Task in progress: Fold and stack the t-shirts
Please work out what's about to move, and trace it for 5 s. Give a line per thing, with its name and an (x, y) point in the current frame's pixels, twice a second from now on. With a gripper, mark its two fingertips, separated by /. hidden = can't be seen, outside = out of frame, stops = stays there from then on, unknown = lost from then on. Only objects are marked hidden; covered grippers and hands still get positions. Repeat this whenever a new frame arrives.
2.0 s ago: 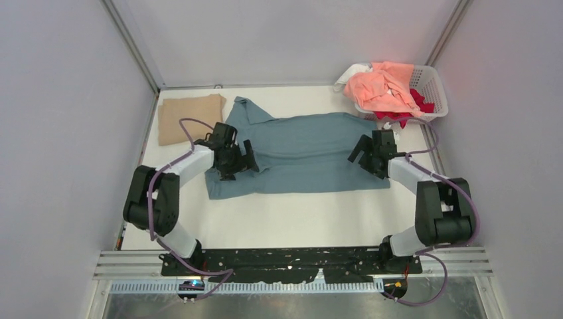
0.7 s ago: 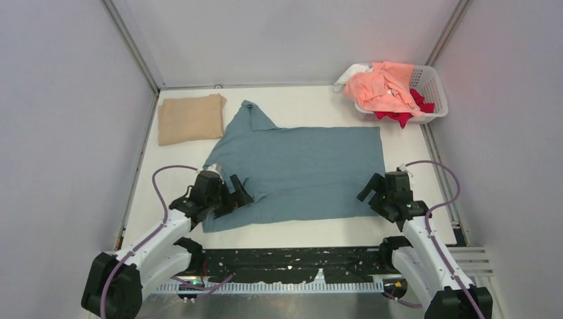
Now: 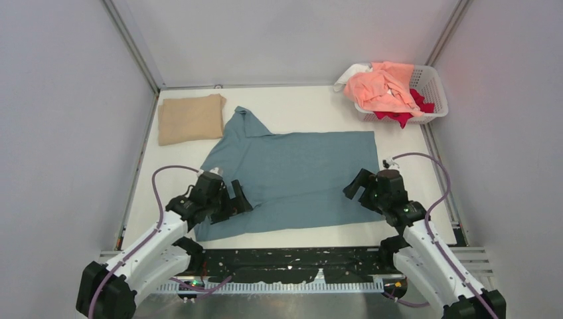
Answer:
robot's left gripper: (229, 216)/(251, 207) (242, 206)/(264, 198) (251, 185)/(273, 178) (249, 185)/(272, 182) (233, 192)/(256, 187) (212, 160)/(235, 150) (238, 195)/(261, 189) (234, 203)/(256, 197) (230, 187)/(254, 180) (236, 122)/(257, 112) (236, 114)/(254, 103)
robot's right gripper: (344, 191)/(364, 201) (333, 189)/(353, 196) (337, 188)/(358, 195) (337, 188)/(358, 195) (336, 189)/(358, 196) (339, 189)/(361, 195) (338, 195)/(360, 201) (345, 205)/(366, 214) (348, 198)/(371, 208) (353, 155)/(377, 164) (359, 152)/(382, 163)

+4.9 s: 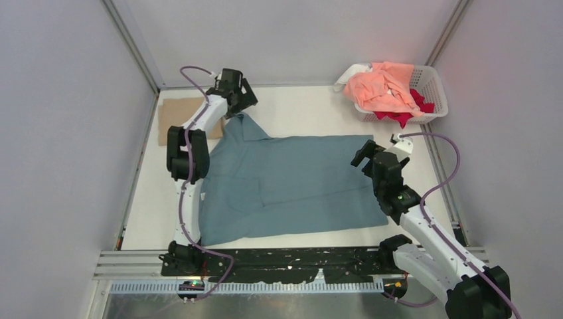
robot's left gripper: (235, 114)/(254, 103) (247, 116)/(254, 110) (248, 118)/(248, 117) (244, 119)/(244, 118) (243, 128)/(243, 128) (241, 126)/(241, 126) (240, 126)/(240, 126) (239, 125)/(240, 125) (234, 135)/(234, 134) (226, 152)/(227, 152) (221, 172)/(222, 172)
robot's right gripper: (358, 152)/(381, 162) (360, 152)/(383, 163) (356, 143)/(378, 154) (345, 124)/(367, 129) (345, 133)/(365, 136) (358, 139)/(370, 141) (365, 141)/(372, 142) (367, 142)/(368, 143) (366, 133)/(367, 134) (365, 135)/(365, 135) (369, 132)/(369, 133)

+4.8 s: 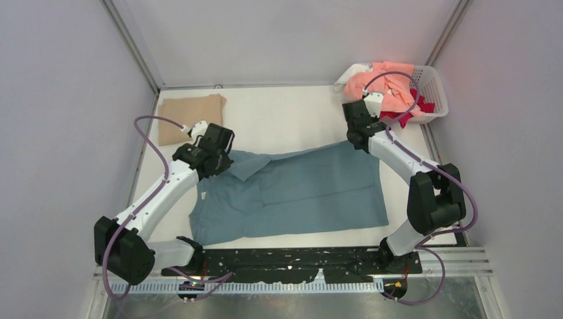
blue-grey t-shirt: (290, 193) (291, 196) (292, 199) (292, 199) (292, 201) (291, 202) (290, 203) (290, 203) (291, 202) (303, 191) (314, 180)
robot's left gripper: (223, 165)/(224, 165) (221, 185)/(221, 185) (214, 191)/(214, 191) (213, 174)/(213, 174) (216, 197)/(217, 197) (230, 214)/(230, 214) (224, 229)/(235, 228) (231, 213)/(258, 214) (240, 195)/(263, 188) (257, 172)/(279, 164) (292, 132)/(308, 119)
robot's right gripper: (368, 132)/(369, 132) (369, 134)/(370, 134) (366, 138)/(366, 138) (367, 137)/(368, 137) (368, 139)/(368, 139) (369, 143)/(369, 143) (371, 158)/(379, 159) (355, 158)/(380, 165) (322, 167)/(344, 170) (330, 174)/(352, 178) (319, 199)/(340, 199)

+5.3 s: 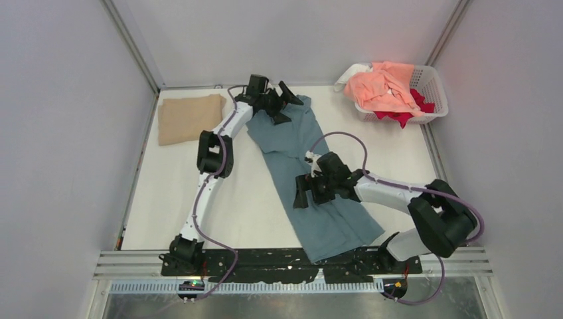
blue-grey t-shirt: (311, 179) (289, 177) (289, 177) (289, 177) (287, 170) (286, 157) stops
robot's left gripper: (291, 118)/(302, 103) (264, 100)/(273, 83) (270, 96)/(287, 84) (262, 171)/(284, 168) (273, 160)/(294, 155) (272, 154)/(292, 147) (249, 199)/(272, 196) (256, 215)/(263, 213) (260, 217)/(261, 217) stops
robot's right gripper: (294, 207)/(312, 201) (258, 200)/(275, 195) (279, 189)/(300, 182) (290, 218)/(310, 209) (281, 206)/(301, 199) (285, 183)/(304, 178) (293, 223)/(310, 209) (305, 237)/(313, 230) stops

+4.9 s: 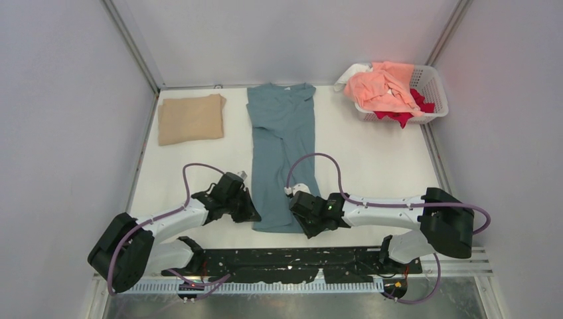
blue-grey t-shirt: (284, 158) (284, 158) (284, 158) (284, 158) (284, 158) (284, 159) (284, 159) (283, 163) (283, 164) (283, 151) (283, 140)
robot's left gripper: (259, 218)/(259, 218) (259, 218)/(259, 218) (259, 218)/(259, 218) (259, 219)/(260, 219) (259, 219)/(260, 219) (259, 219)/(260, 219) (259, 220)/(260, 219) (257, 225)/(258, 225) (255, 228)/(256, 228) (263, 193)/(264, 192) (262, 154)/(262, 154)
robot's right gripper: (305, 233)/(310, 229) (309, 232)/(311, 230) (308, 229)/(308, 228) (290, 229)/(290, 228) (275, 233)/(293, 219) (317, 222)/(335, 220) (316, 231)/(326, 230) (316, 242)/(317, 242) (309, 236)/(310, 236) (306, 195)/(307, 194) (303, 151)/(304, 151)

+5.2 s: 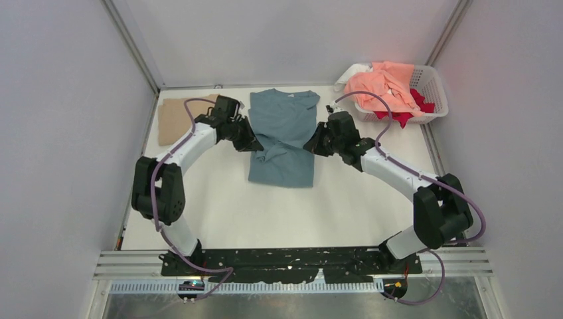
blue-grey t-shirt: (283, 137) (283, 136) (283, 135) (283, 135) (283, 135) (285, 140) (283, 162) (282, 166) (282, 166) (282, 170) (283, 175)
robot's left gripper: (261, 148)/(262, 148) (259, 146)/(260, 145) (260, 142)/(263, 140) (243, 139)/(261, 125) (260, 172)/(279, 163) (258, 181)/(276, 173) (254, 207)/(274, 202) (235, 217)/(257, 211) (252, 211)/(253, 210) (252, 213)/(253, 213) (246, 208)/(246, 208)
robot's right gripper: (305, 147)/(305, 148) (305, 140)/(306, 140) (305, 135)/(307, 135) (301, 126)/(321, 130) (285, 163)/(300, 165) (291, 176)/(307, 178) (297, 206)/(315, 204) (303, 218)/(322, 211) (300, 222)/(315, 216) (306, 220)/(307, 220) (302, 224)/(303, 224)

